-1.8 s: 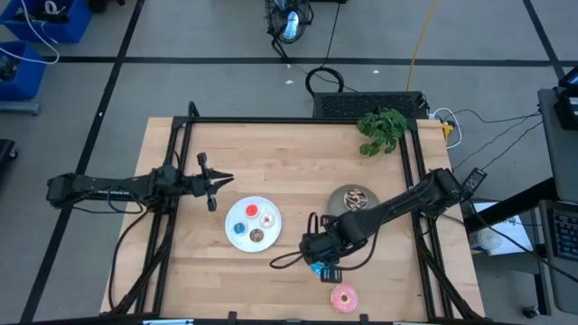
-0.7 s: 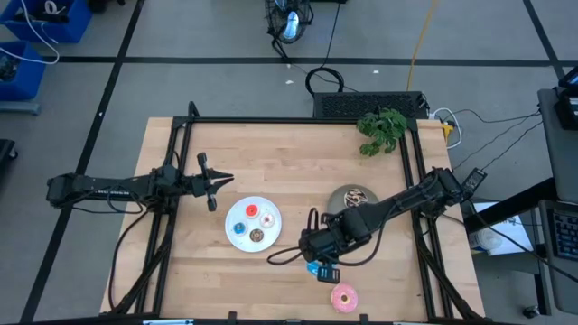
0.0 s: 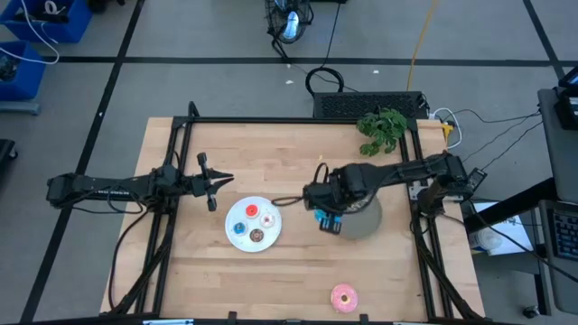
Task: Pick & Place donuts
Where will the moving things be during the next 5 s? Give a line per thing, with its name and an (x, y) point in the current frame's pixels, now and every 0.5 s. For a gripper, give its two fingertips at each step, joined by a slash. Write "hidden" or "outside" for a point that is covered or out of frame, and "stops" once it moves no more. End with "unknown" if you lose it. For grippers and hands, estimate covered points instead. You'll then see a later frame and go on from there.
large blue donut: (326, 212) (333, 212) (335, 218) (334, 217) (334, 216) (337, 215) (339, 214) stops
robot's right gripper: (328, 208)/(328, 207) (332, 207)/(332, 206) (332, 216)/(333, 215) (331, 213)/(331, 213) (331, 213)/(331, 213) (339, 213)/(339, 212) (338, 210)/(340, 204) (338, 211)/(343, 200) (338, 217)/(342, 207) (330, 243)/(331, 241) (326, 267)/(326, 267)

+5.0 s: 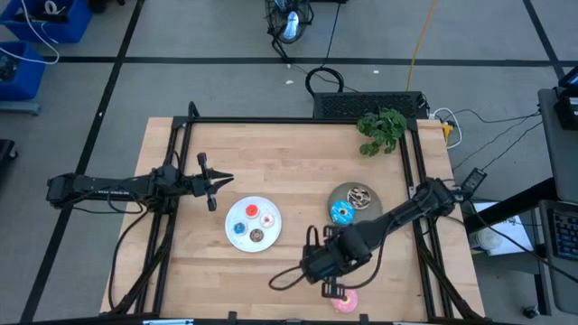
large pink donut: (344, 298) (344, 298) hidden hidden hidden (344, 298) (344, 297) (344, 288) (351, 265) (359, 241) (374, 226)
robot's right gripper: (326, 267)/(326, 267) (334, 297)/(334, 297) (331, 298)/(332, 293) (340, 295)/(342, 279) (340, 296)/(339, 279) (341, 299)/(339, 282) (342, 299)/(340, 285) (338, 286)/(338, 285) (344, 260)/(344, 260) (355, 243)/(356, 242) (371, 226)/(371, 226)

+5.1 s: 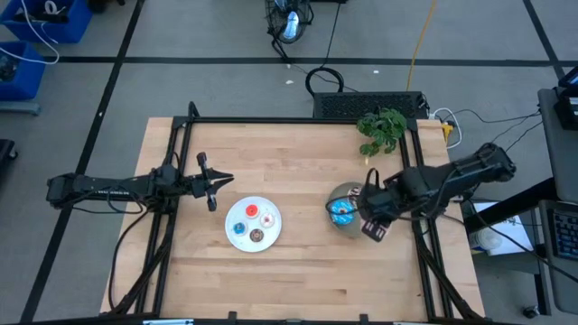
large pink donut: (377, 223) (374, 222) (372, 221) (369, 218) (367, 215) (364, 217) (361, 217) stops
robot's left gripper: (235, 176)/(235, 178) (235, 176)/(235, 178) (235, 176)/(235, 178) (235, 176)/(235, 178) (235, 176)/(235, 178) (235, 176)/(235, 178) (235, 176)/(235, 178) (234, 175)/(235, 177) (231, 169)/(232, 172) (227, 158)/(228, 160) (231, 161)/(232, 163)
robot's right gripper: (374, 221)/(374, 220) (375, 223)/(375, 223) (372, 220)/(372, 220) (368, 217)/(369, 216) (363, 211)/(364, 211) (361, 215)/(366, 209) (356, 214)/(365, 204) (363, 205)/(372, 196) (363, 167)/(366, 160) (358, 184)/(358, 184) (375, 195)/(375, 195)

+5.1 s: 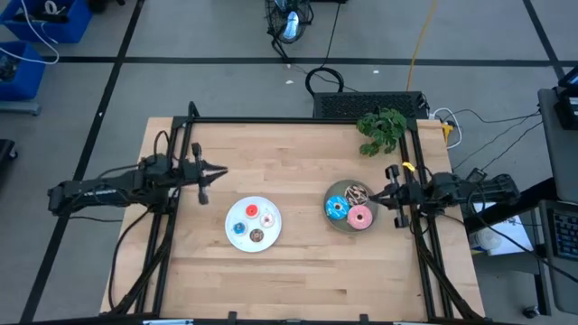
robot's left gripper: (230, 165)/(231, 167) (224, 179)/(224, 179) (227, 185)/(227, 186) (228, 192)/(228, 192) stops
robot's right gripper: (374, 195)/(374, 194) (369, 198)/(369, 198) (366, 200)/(366, 200) (364, 196)/(364, 196) stops

